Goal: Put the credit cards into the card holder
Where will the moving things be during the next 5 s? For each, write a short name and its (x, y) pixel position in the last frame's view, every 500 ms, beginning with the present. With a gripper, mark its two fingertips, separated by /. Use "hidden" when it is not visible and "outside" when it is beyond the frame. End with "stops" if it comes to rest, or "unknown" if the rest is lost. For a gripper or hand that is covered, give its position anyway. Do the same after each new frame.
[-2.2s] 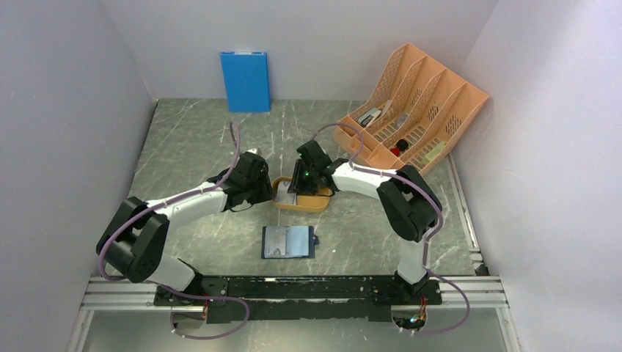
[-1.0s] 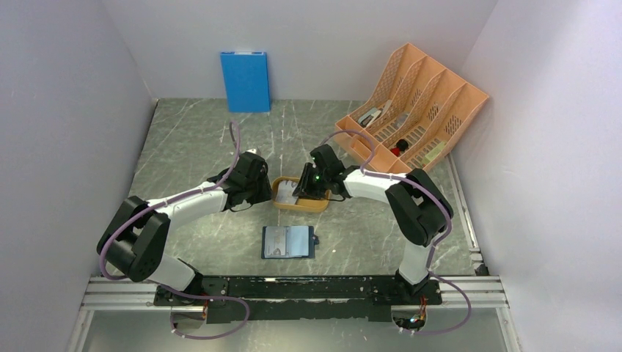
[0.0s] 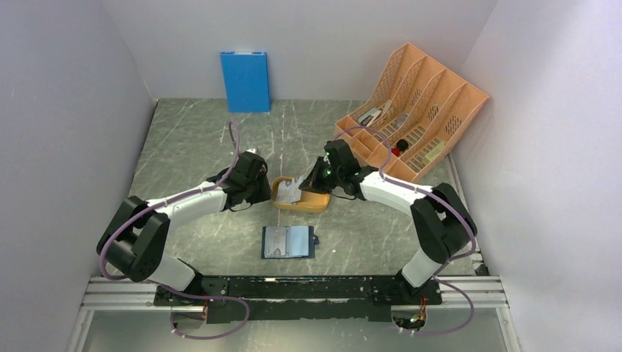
light grey credit card: (293, 190) (303, 181) (312, 192) (321, 226) (325, 241) (325, 244) (321, 249) (319, 255) (317, 258) stops
robot's left gripper: (266, 197)/(272, 195) (259, 182)/(268, 180) (261, 211)/(282, 213) (275, 236)/(295, 241) (289, 235)/(304, 239) (292, 239)/(299, 241) (295, 238)/(295, 238) stops
robot's right gripper: (301, 187)/(301, 187) (311, 177)/(311, 177) (329, 191)/(329, 191) (329, 235)/(330, 235) (331, 237)/(331, 237) (330, 242)/(330, 242) (325, 247)/(325, 247) (323, 252)/(323, 252) stops

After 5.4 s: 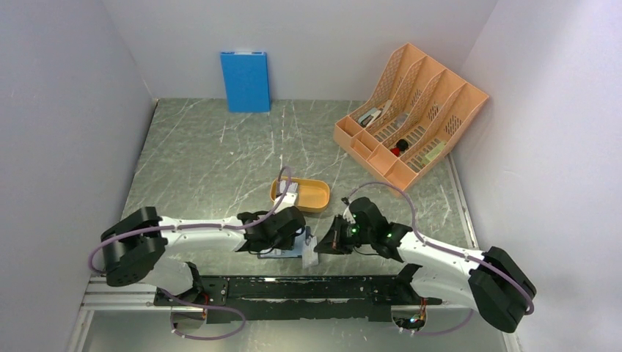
light grey credit card: (310, 253) (297, 250) (284, 248) (290, 236) (295, 243) (291, 243) (288, 243) stops
robot's left gripper: (283, 238)/(293, 240) (270, 231)/(284, 232) (265, 234)/(275, 235) (258, 231)/(263, 231) (243, 241)/(246, 241) (252, 240)/(254, 239) stops
robot's right gripper: (315, 249)/(315, 249) (307, 243)/(307, 243) (289, 245)/(289, 245) (296, 233)/(296, 233) (298, 239)/(298, 239) (295, 240)/(295, 240) stops

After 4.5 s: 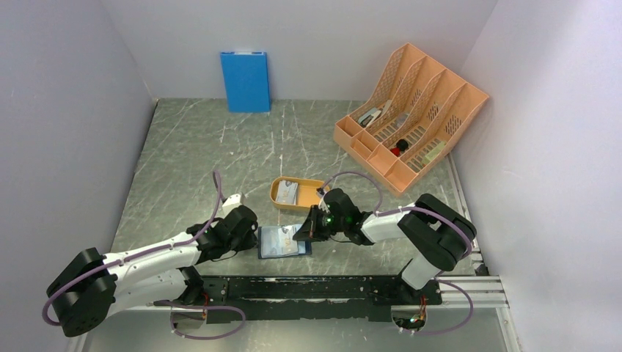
light grey credit card: (287, 240) (288, 239) (287, 239) (286, 240) (284, 241) (279, 242) (274, 243) stops
robot's left gripper: (254, 240)/(256, 239) (254, 240)/(256, 239) (254, 240)/(256, 239) (254, 240)/(256, 240) (254, 240)/(256, 240) (254, 240)/(256, 240) (254, 240)/(256, 240) (255, 242)/(256, 242) (255, 243)/(256, 243) (246, 245)/(253, 243) (236, 229)/(259, 223)
robot's right gripper: (295, 237)/(295, 237) (294, 235)/(294, 235) (294, 236)/(294, 236) (293, 238)/(293, 238) (290, 240)/(290, 240) (288, 240)/(288, 240) (281, 242)/(281, 242) (279, 244)/(283, 246) (273, 245)/(279, 247) (272, 239)/(287, 241) (283, 222)/(303, 220)

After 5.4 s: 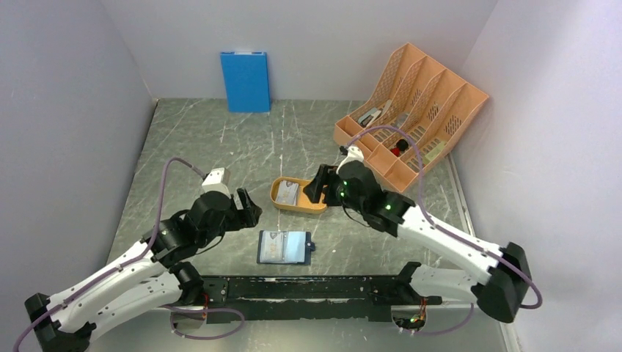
light grey credit card: (287, 193) (287, 193) (287, 193) (288, 193) (289, 193) (290, 193) (297, 196) (304, 198) (312, 206) (324, 245) (323, 253)
robot's left gripper: (237, 211)/(260, 209) (240, 216)/(263, 215) (241, 218)/(264, 217) (241, 219)/(264, 217) (242, 219)/(264, 217) (241, 220)/(264, 218) (241, 220)/(263, 218) (230, 210)/(253, 206) (244, 215)/(268, 217) (274, 235)/(295, 242) (286, 239)/(302, 245)
robot's right gripper: (305, 189)/(322, 190) (295, 196)/(310, 200) (287, 189)/(300, 193) (293, 190)/(297, 191) (298, 190)/(300, 191) (299, 188)/(299, 188) (299, 187)/(299, 187) (304, 172)/(304, 172) (321, 197)/(321, 197) (329, 238)/(329, 238) (326, 246)/(326, 246)

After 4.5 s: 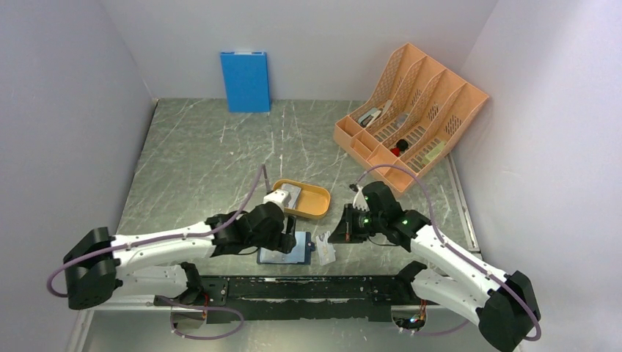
light grey credit card: (325, 248) (323, 254) (321, 257) (319, 258) (319, 265) (314, 265) (317, 268) (315, 268) (309, 266) (301, 259) (294, 254)
robot's left gripper: (274, 235)/(295, 242) (286, 240)/(302, 246) (289, 243)/(298, 247) (292, 243)/(292, 243) (291, 243)/(292, 243) (291, 243)/(291, 243) (291, 243)/(291, 243) (291, 243)/(291, 243) (289, 244)/(290, 244) (282, 236)/(292, 239) (252, 237)/(263, 237)
robot's right gripper: (329, 240)/(329, 240) (326, 246)/(326, 246) (324, 249)/(324, 249) (322, 250)/(322, 250) (322, 257)/(322, 257) (317, 256)/(317, 256) (320, 259)/(320, 259) (319, 260)/(319, 260) (313, 257)/(313, 257) (302, 249)/(302, 249) (283, 247)/(283, 247)

